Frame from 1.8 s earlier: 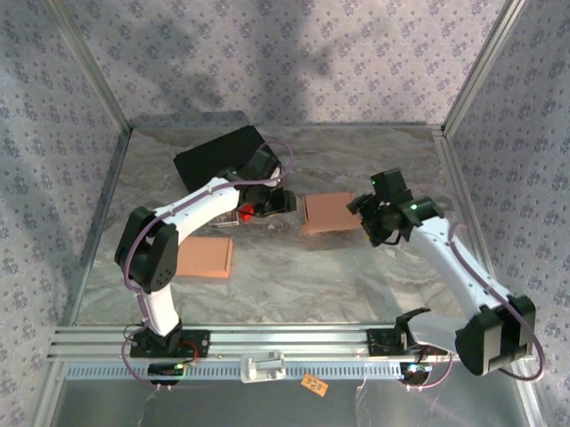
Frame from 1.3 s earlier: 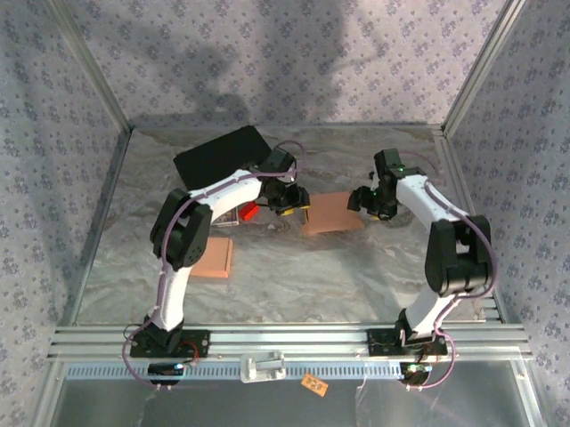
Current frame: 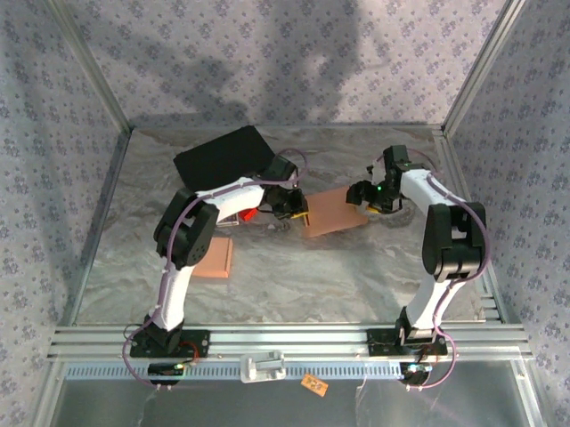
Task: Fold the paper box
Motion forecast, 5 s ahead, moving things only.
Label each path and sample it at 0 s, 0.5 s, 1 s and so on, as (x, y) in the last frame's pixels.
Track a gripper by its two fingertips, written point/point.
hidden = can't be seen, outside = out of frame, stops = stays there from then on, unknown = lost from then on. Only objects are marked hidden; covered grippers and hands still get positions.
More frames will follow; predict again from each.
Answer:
brown cardboard box: (334, 213) (327, 210) (325, 205) (326, 206) (319, 224) (314, 229) (314, 233) stops
robot's left gripper: (302, 214)/(305, 213) (295, 216)/(298, 214) (284, 197)/(297, 189) (273, 202)/(283, 188) (296, 200)/(309, 213) (294, 224)/(300, 246) (298, 225)/(302, 245) (299, 231)/(302, 250) (301, 229)/(304, 247) stops
robot's right gripper: (348, 202)/(365, 208) (334, 199)/(347, 207) (331, 196)/(337, 203) (336, 197)/(339, 209) (328, 219)/(332, 232) (320, 224)/(324, 236) (319, 229)/(324, 241) (331, 223)/(339, 242) (359, 200)/(371, 206) (346, 224)/(357, 221) (344, 222)/(353, 218)

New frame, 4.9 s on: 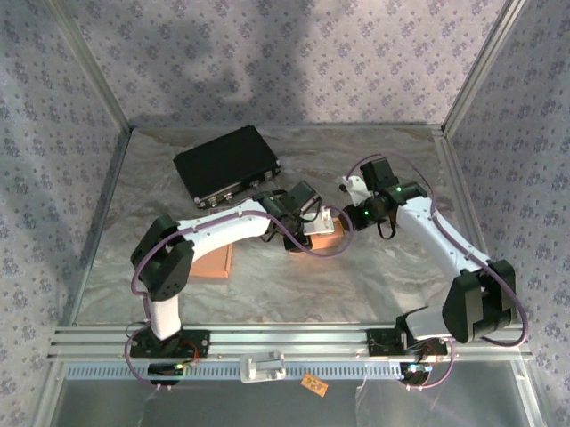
robot's left gripper: (303, 230)/(306, 244) (302, 230)/(306, 244) (302, 227)/(306, 240) (301, 228)/(305, 240) (301, 228)/(305, 240) (297, 219)/(305, 235) (291, 215)/(303, 231) (270, 223)/(282, 229) (275, 223)/(284, 227) (281, 226)/(284, 227) (285, 228)/(285, 228)
robot's right gripper: (344, 222)/(352, 218) (346, 220)/(349, 219) (344, 216)/(345, 216) (341, 216)/(342, 216) (342, 223)/(342, 223) stops

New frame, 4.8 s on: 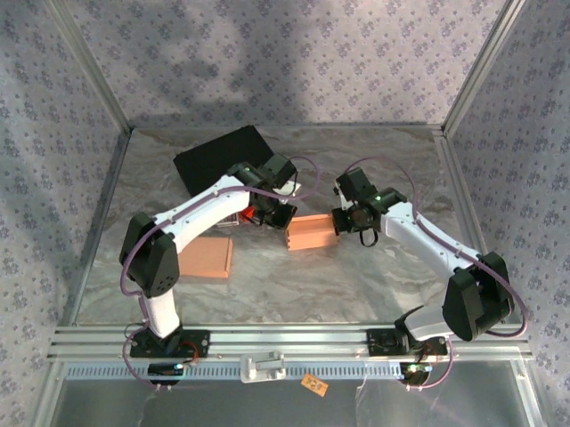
robot's left gripper: (284, 226)/(284, 226) (288, 229)/(288, 229) (290, 228)/(290, 228) (289, 232)/(289, 232) (290, 233)/(290, 233) (291, 233)/(291, 233) (290, 233)/(291, 233) (284, 229)/(293, 227) (284, 225)/(293, 221) (286, 231)/(293, 228) (290, 233)/(296, 230)
robot's right gripper: (342, 224)/(342, 224) (342, 224)/(342, 224) (343, 224)/(343, 224) (343, 227)/(343, 227) (339, 222)/(356, 226) (342, 208)/(350, 224) (342, 222)/(347, 234) (342, 227)/(347, 238) (342, 229)/(347, 239) (342, 229)/(348, 239) (334, 213)/(342, 236)

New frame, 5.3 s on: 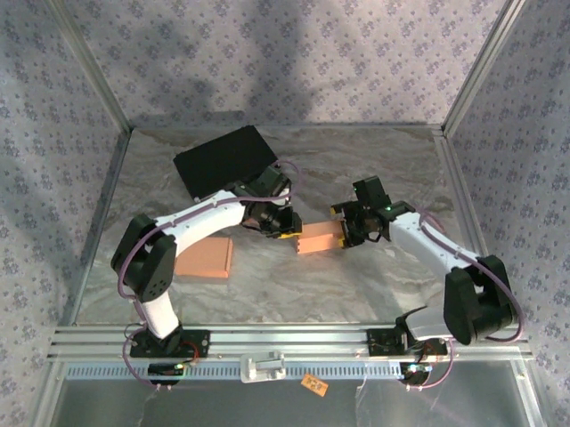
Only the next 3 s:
brown cardboard box: (322, 237) (326, 246) (329, 254) stops
robot's left gripper: (292, 235)/(299, 233) (300, 246)/(308, 246) (291, 233)/(301, 233) (167, 204)/(199, 189) (155, 218)/(187, 213) (162, 208)/(194, 206) (154, 210)/(184, 204)
robot's right gripper: (333, 215)/(339, 238) (341, 232)/(345, 246) (348, 234)/(365, 261) (389, 198)/(425, 208) (384, 212)/(416, 216) (387, 208)/(418, 213) (388, 202)/(419, 207)

